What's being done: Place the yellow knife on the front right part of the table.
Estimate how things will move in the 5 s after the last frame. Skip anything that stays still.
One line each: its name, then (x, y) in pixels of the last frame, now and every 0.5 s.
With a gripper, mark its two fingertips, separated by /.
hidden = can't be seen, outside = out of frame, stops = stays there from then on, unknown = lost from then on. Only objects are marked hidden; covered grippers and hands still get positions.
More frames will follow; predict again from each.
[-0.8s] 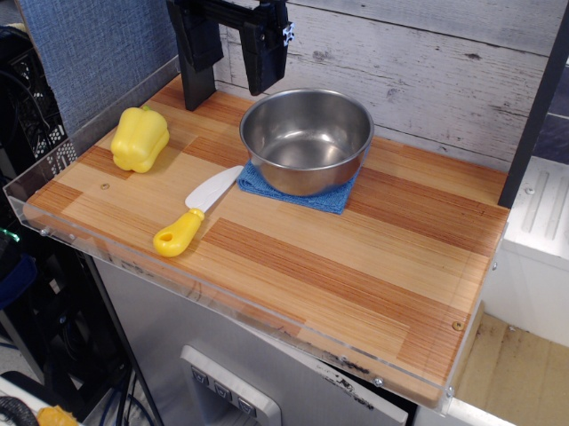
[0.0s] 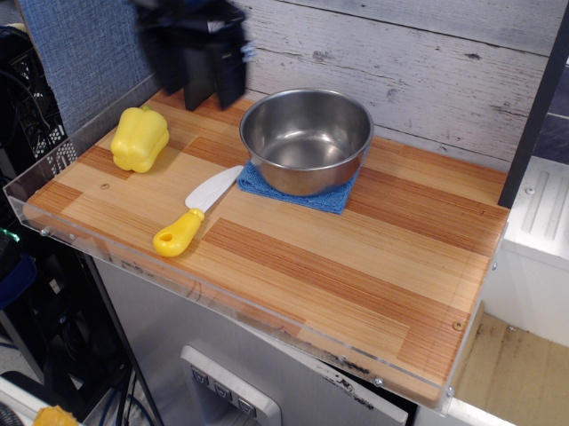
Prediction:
yellow-handled toy knife: (196, 210) (196, 210) (196, 210) (196, 210) (196, 210) (195, 209) (193, 208) (191, 178) (246, 133) (306, 151) (351, 216)
black robot gripper: (171, 91)/(226, 107) (120, 148)/(171, 163) (126, 197)/(174, 215) (130, 213)/(178, 232) (134, 224)/(183, 245) (139, 234)/(184, 256) (147, 241)/(177, 254) (140, 217)/(176, 228) (189, 179)/(229, 191) (249, 200)/(293, 219) (299, 257)/(340, 277)

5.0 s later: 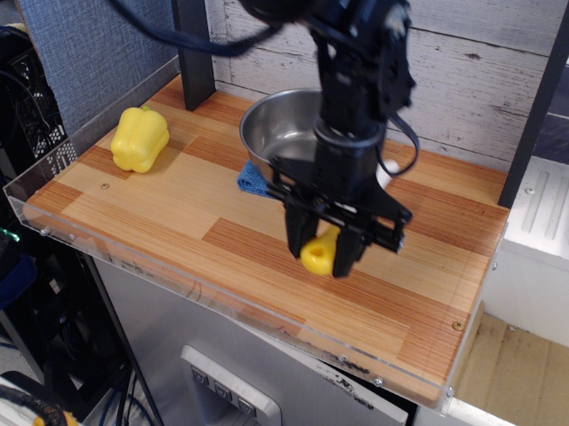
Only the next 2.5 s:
yellow-handled toy knife: (351, 216) (370, 245) (379, 264) (375, 267) stops
black robot gripper: (299, 257)/(340, 277) (317, 279)/(355, 301) (319, 270)/(366, 296) (296, 213)/(362, 240) (259, 141)/(325, 164) (230, 84)/(295, 103)

